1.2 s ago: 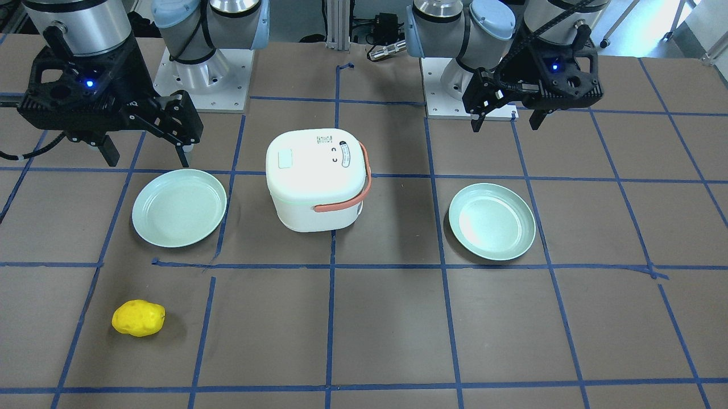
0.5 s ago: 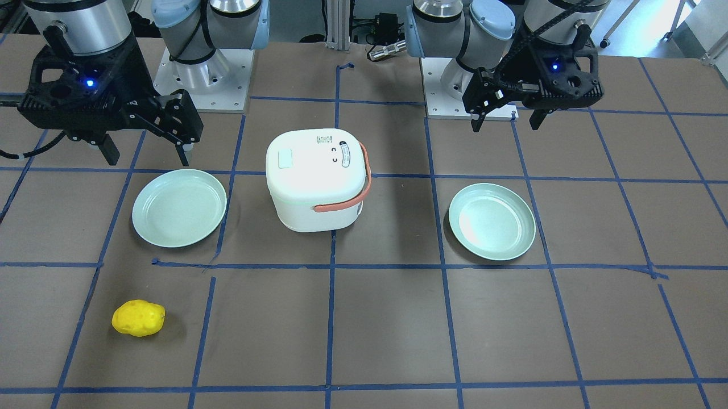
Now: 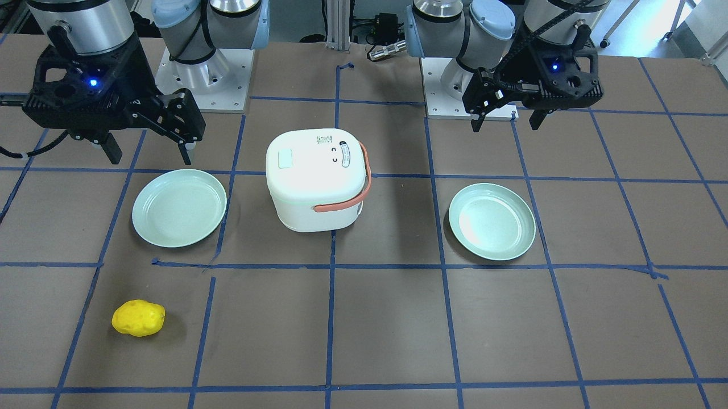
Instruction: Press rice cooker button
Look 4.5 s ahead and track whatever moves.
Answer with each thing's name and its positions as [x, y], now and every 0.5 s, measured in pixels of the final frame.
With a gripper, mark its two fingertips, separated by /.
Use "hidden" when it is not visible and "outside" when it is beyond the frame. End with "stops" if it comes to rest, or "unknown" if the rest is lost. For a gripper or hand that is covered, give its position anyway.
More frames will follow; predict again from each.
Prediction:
robot's right gripper: [187, 160]/[120, 159] [209, 157]/[150, 158] [254, 152]/[250, 152] [278, 155]/[278, 155] [285, 156]/[285, 156] [288, 156]/[276, 157] [262, 144]/[211, 144] [203, 151]/[138, 151] [180, 153]/[114, 151] [179, 153]/[113, 151]

